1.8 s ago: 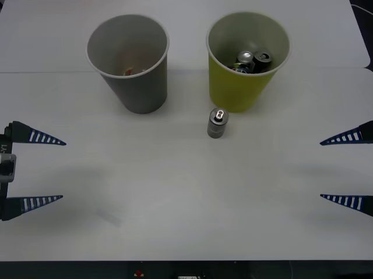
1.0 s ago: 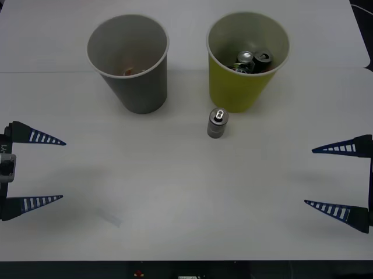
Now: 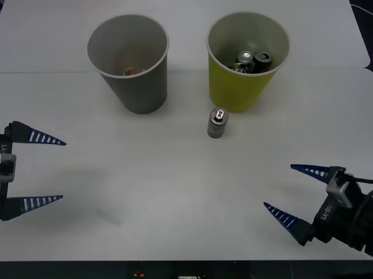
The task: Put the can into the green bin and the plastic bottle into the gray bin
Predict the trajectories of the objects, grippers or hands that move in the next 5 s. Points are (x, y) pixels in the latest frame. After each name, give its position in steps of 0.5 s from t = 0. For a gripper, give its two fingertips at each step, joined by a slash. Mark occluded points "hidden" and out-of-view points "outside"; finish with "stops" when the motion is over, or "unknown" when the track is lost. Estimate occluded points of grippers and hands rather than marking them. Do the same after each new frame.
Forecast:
robot's right gripper: (268, 203)/(292, 167) (257, 192)/(288, 168) (245, 179)/(282, 163) (225, 166)/(260, 153) (213, 154)/(247, 145) (202, 142)/(237, 135) (198, 131)/(231, 126) (198, 122)/(232, 117) (197, 120)/(230, 114) (211, 118)/(219, 117) (213, 118)/(215, 117)

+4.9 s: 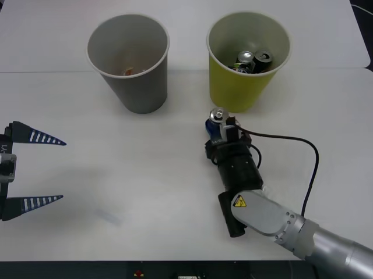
black Pepsi can: (219, 123) (226, 126) (237, 128) (264, 125) (287, 112) (300, 75) (293, 44) (274, 26) (263, 22) (238, 49) (226, 63)
robot's right gripper: (214, 118)/(216, 117) (213, 120)/(215, 119) (226, 124)/(227, 122) (254, 123)/(256, 121) (275, 107)/(277, 105) (289, 71)/(291, 69) (281, 36)/(283, 34) (263, 23)/(265, 21) (252, 19)/(255, 17) (238, 29)/(264, 6) (243, 29)/(271, 0)

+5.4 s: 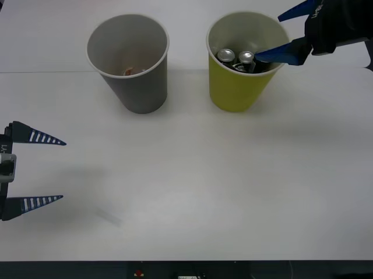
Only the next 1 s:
robot's right gripper: (259, 52)/(280, 18) (283, 97)/(297, 53) (299, 150)/(305, 101)

